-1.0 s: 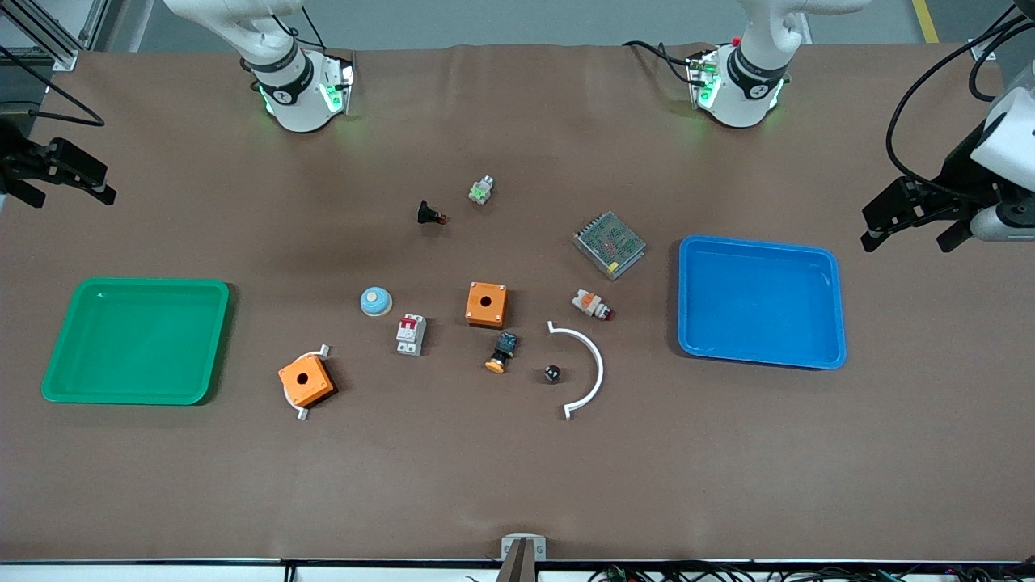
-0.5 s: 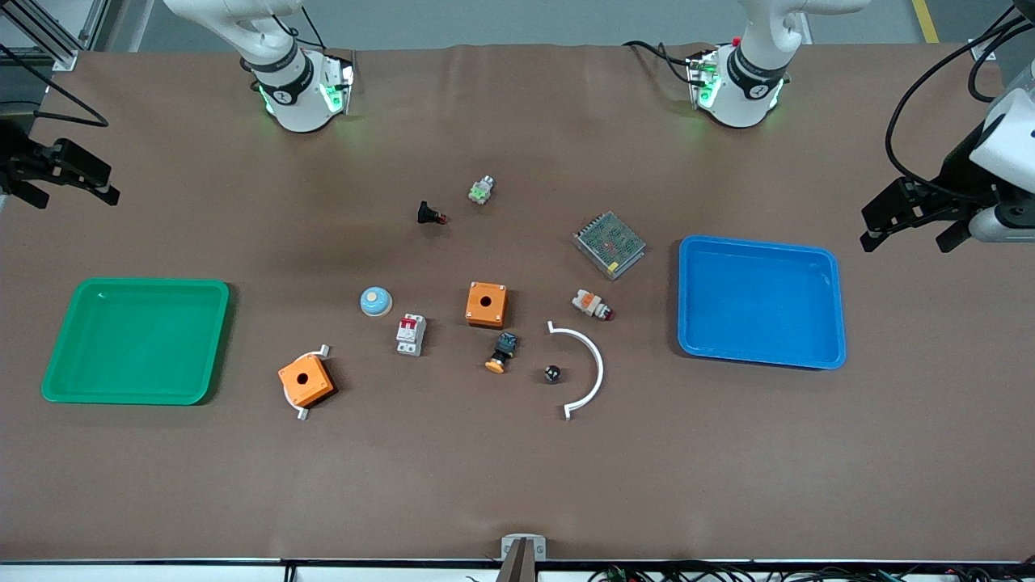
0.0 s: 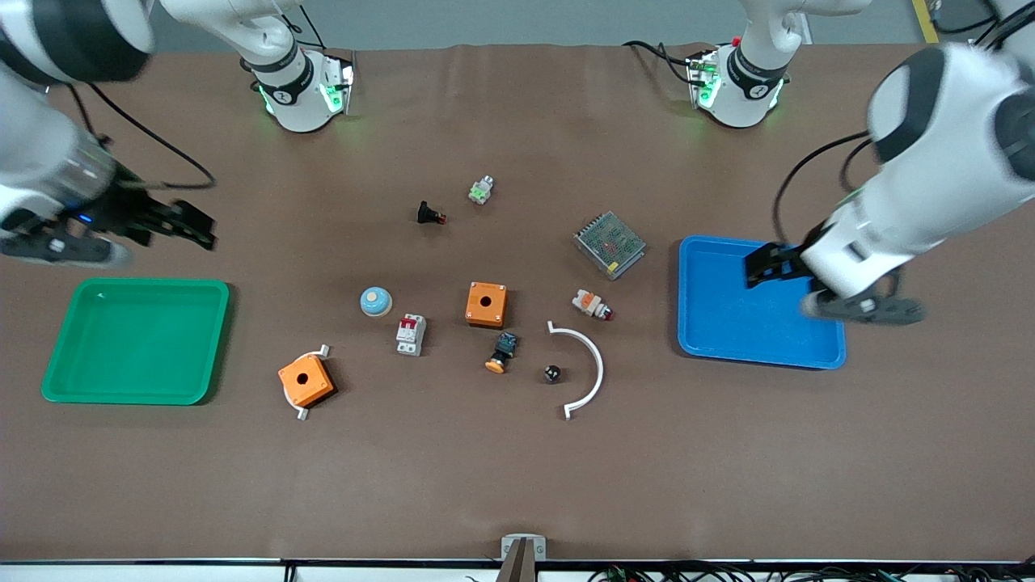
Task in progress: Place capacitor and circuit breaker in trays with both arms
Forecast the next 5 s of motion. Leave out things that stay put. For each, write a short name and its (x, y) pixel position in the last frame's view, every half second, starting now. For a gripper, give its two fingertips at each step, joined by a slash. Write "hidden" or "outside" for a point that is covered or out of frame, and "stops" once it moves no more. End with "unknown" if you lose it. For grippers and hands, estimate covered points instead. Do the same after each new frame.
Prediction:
white and red circuit breaker: (411, 335) (411, 335) (411, 335) (394, 333) (363, 331) (332, 329) (287, 329) (229, 330) (170, 331) (157, 333) (158, 335)
robot's left gripper: (748, 284)/(805, 290) (603, 330)/(654, 338) (543, 357)/(587, 363) (533, 373)/(576, 377) (538, 376)/(565, 378) (541, 372)/(557, 374) (590, 374)/(608, 373) (707, 350)/(724, 347) (738, 319)/(754, 316) (726, 314)/(741, 312) (722, 317)/(748, 313)
robot's right gripper: (154, 242)/(213, 246) (282, 294)/(334, 302) (350, 326)/(394, 333) (385, 334)/(422, 340) (399, 337)/(418, 339) (371, 338)/(390, 341) (217, 326)/(238, 324) (115, 331)/(136, 326) (133, 336)/(152, 330) (142, 343)/(166, 335) (105, 346)/(150, 329)

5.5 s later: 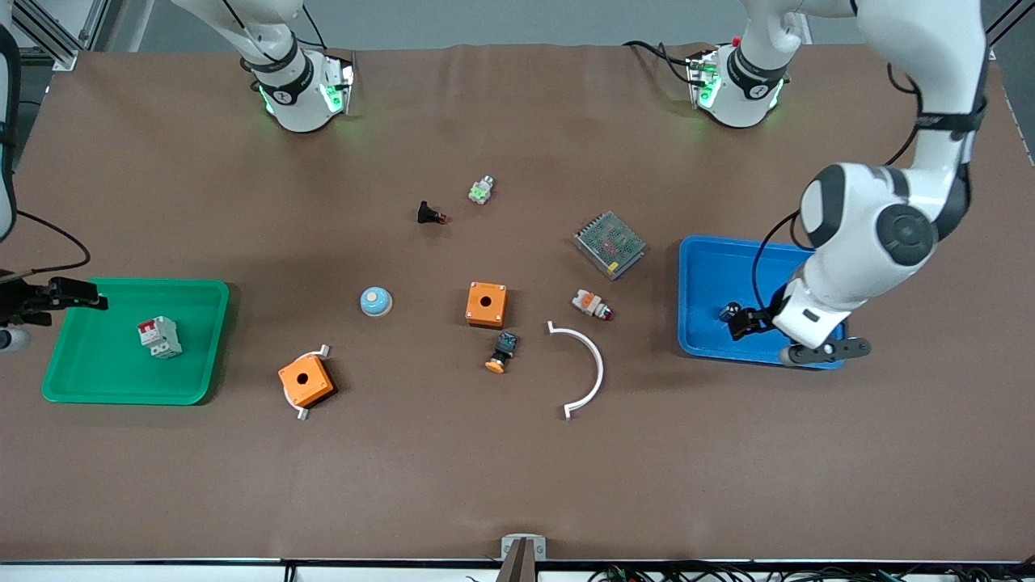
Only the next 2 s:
robot's left gripper: (735, 336)/(780, 331) (801, 310)/(860, 307) (856, 267)/(924, 270) (877, 239)/(949, 246) (877, 240)/(948, 245)
robot's right gripper: (52, 319)/(104, 305) (79, 289)/(137, 283) (77, 247)/(137, 240) (61, 223)/(123, 217) (44, 220)/(112, 213)

